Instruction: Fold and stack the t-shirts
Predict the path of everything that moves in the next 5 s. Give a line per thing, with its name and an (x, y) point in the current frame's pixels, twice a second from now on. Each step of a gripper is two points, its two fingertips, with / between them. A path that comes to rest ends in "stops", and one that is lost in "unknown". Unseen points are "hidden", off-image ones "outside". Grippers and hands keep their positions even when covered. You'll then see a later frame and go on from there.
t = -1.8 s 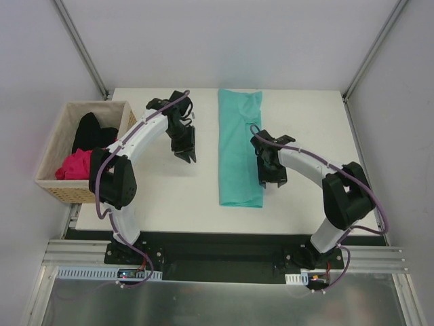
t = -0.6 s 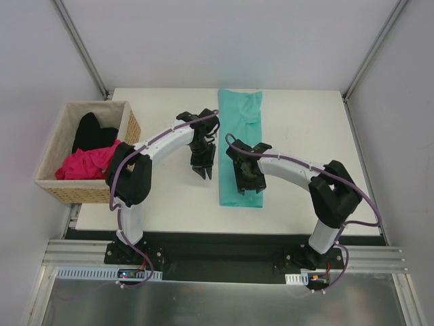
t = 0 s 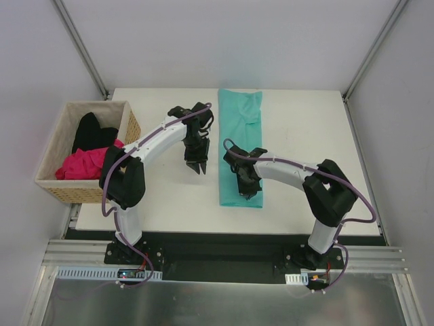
teal folded t-shirt: (240, 149) (243, 152) (245, 154) (247, 157) (248, 158) (249, 159) (249, 159) (249, 159) (247, 158) (242, 156) (239, 156)
robot's left gripper: (200, 172)/(205, 173) (202, 168)/(206, 168) (202, 168)/(206, 168) (203, 169)/(207, 169) (202, 169)/(207, 169) (200, 168)/(205, 168) (185, 163)/(190, 163) (182, 164)/(187, 164) (183, 163)/(188, 163) (182, 165)/(186, 165) (179, 168)/(184, 168)
robot's right gripper: (248, 198)/(248, 198) (254, 195)/(254, 195) (259, 198)/(259, 198) (268, 202)/(268, 202) (268, 206)/(273, 206) (264, 188)/(270, 188) (278, 172)/(282, 172) (282, 185)/(285, 185) (280, 189)/(282, 189) (261, 187)/(264, 187) (255, 188)/(258, 188)

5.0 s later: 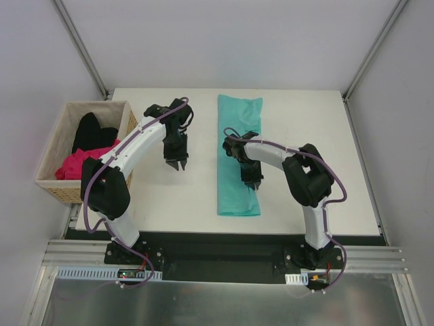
robot's left gripper: (179, 169)/(184, 168) (176, 167)/(181, 167) (182, 169)/(187, 169) (194, 186)/(199, 186) (202, 196)/(206, 196) (198, 198)/(203, 198) (192, 196)/(196, 196) (189, 197)/(194, 197) (188, 198)/(192, 198) (192, 192)/(197, 192) (193, 192)/(197, 192)
robot's right gripper: (255, 188)/(257, 188) (256, 190)/(258, 190) (264, 190)/(268, 190) (255, 204)/(267, 203) (257, 209)/(267, 208) (243, 205)/(253, 203) (237, 205)/(247, 203) (234, 206)/(242, 204) (240, 208)/(240, 208) (248, 204)/(248, 204) (251, 207)/(251, 207)

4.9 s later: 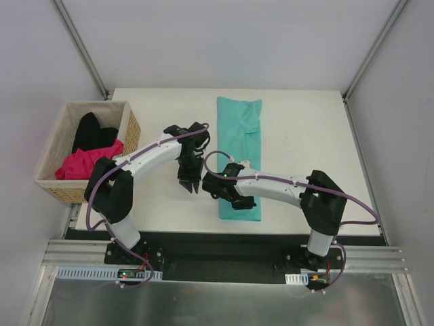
robot's left gripper: (193, 192)/(197, 192) (193, 192)/(197, 192) (199, 180)/(203, 181) (204, 177)/(208, 177) (201, 181)/(205, 182) stops
robot's right gripper: (251, 206)/(251, 206) (254, 210)/(254, 210) (254, 210)/(254, 210) (257, 211)/(258, 211) (251, 213)/(265, 212) (259, 218)/(270, 217) (260, 222)/(271, 222) (258, 220)/(269, 221) (264, 222)/(269, 222) (263, 221)/(268, 221) (254, 196)/(261, 197)

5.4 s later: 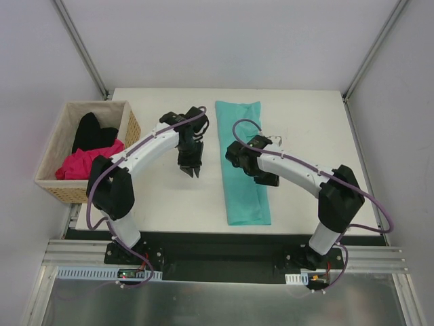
teal folded t-shirt: (243, 164) (243, 164) (243, 164) (243, 164) (242, 163) (235, 160) stops
robot's left gripper: (193, 175)/(198, 176) (184, 170)/(188, 170) (179, 171)/(183, 170) (179, 171)/(183, 170) (179, 173)/(183, 172) (178, 172)/(182, 172) (180, 173)/(184, 172) (193, 179)/(197, 179) (192, 184)/(196, 183) stops
robot's right gripper: (272, 182)/(278, 183) (279, 182)/(285, 182) (275, 185)/(281, 184) (274, 188)/(279, 187) (269, 188)/(272, 188) (252, 184)/(255, 183) (261, 193)/(265, 192) (261, 202)/(267, 201) (241, 207)/(252, 205) (243, 210)/(253, 209) (244, 213)/(252, 212)

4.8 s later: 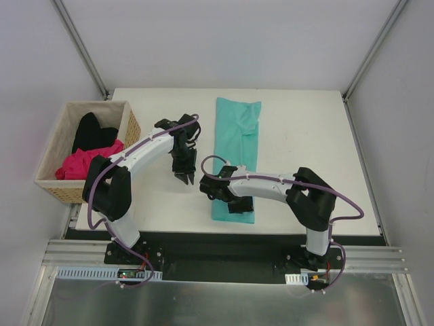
robot's left gripper: (189, 183)/(193, 183) (189, 184)/(193, 184) (191, 190)/(196, 190) (194, 191)/(198, 191) (194, 192)/(198, 191) (192, 192)/(196, 192) (191, 193)/(195, 193) (193, 189)/(197, 189) (194, 189)/(198, 189) (202, 195)/(206, 195) (212, 209)/(216, 210)
robot's right gripper: (243, 211)/(251, 211) (246, 214)/(255, 213) (249, 219)/(258, 219) (247, 215)/(256, 215) (242, 211)/(251, 211) (238, 212)/(246, 212) (245, 215)/(245, 215) (247, 211)/(247, 211) (248, 209)/(248, 209) stops

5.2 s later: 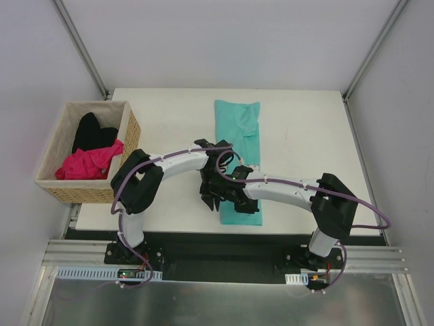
robot's left gripper: (214, 210)/(218, 210) (220, 215)/(224, 215) (222, 216)/(226, 216) (220, 211)/(223, 211) (215, 209)/(219, 209) (214, 209)/(217, 209) (212, 208)/(216, 208) stops
robot's right gripper: (251, 211)/(251, 211) (250, 212)/(250, 212) (248, 212)/(248, 212) (247, 208)/(247, 208) (251, 209)/(251, 209) (255, 209)/(255, 209) (258, 209)/(258, 209) (255, 209)/(261, 211) (262, 211)/(270, 213) (259, 216)/(274, 218) (259, 219)/(274, 221)

